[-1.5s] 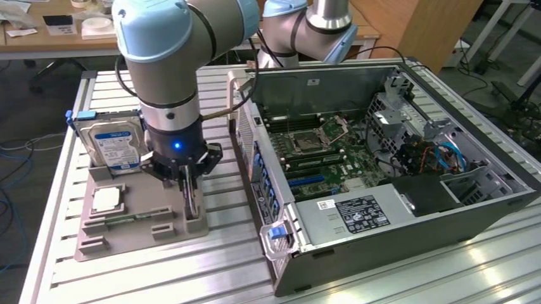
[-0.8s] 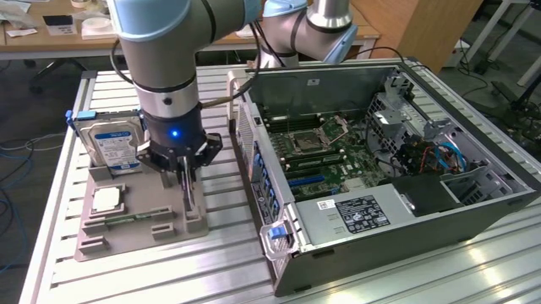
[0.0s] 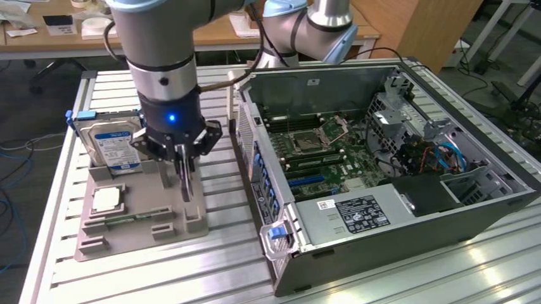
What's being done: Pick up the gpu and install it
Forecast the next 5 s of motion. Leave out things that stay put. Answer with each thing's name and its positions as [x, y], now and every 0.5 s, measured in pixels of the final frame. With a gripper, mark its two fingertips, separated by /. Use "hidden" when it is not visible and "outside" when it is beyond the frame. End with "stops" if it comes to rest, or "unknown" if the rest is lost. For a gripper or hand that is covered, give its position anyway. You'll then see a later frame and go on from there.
graphics card: [184, 172] [183, 164] [182, 156] [180, 148] [179, 140] [177, 129] [176, 119] [174, 107] [172, 98] [172, 95] [177, 95]
gripper: [190, 168]/[179, 169] [189, 160]/[177, 161] [188, 153]/[176, 154] [187, 145]/[175, 147] [185, 138]/[173, 139] [184, 129]/[172, 130] [183, 118]/[170, 119] [181, 108]/[168, 109] [180, 98]/[166, 100] [180, 98]/[166, 99] [185, 97]/[171, 98]

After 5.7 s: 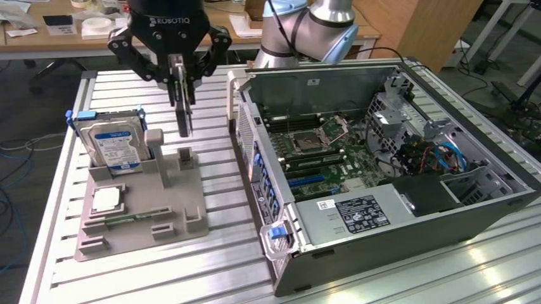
graphics card: [181, 95] [191, 95] [202, 94] [214, 93] [222, 92] [230, 92] [238, 91] [250, 91] [262, 91] [274, 90] [287, 90]
gripper: [190, 100]/[175, 101] [199, 99]/[185, 100] [209, 99]/[195, 100] [218, 98]/[205, 99] [225, 97]/[212, 98] [232, 96]/[219, 98] [239, 96]/[226, 97] [247, 95]/[234, 97] [259, 95]/[247, 96] [271, 94]/[260, 95] [283, 93]/[271, 94]

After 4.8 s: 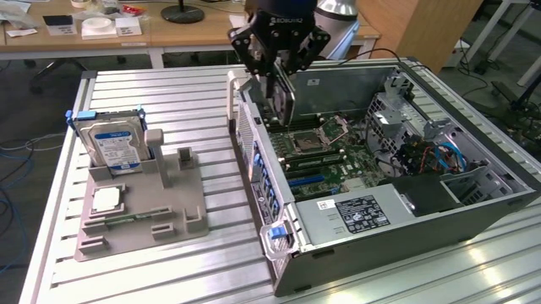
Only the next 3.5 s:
graphics card: [282, 90] [295, 90] [307, 90] [318, 89] [329, 89] [341, 88] [352, 88] [361, 87]
gripper: [278, 93]/[267, 94] [290, 92]/[278, 93] [301, 91]/[290, 92] [311, 90]/[300, 92] [322, 90]/[312, 91] [333, 89]/[323, 90] [344, 88]/[334, 89] [353, 87]/[343, 88]

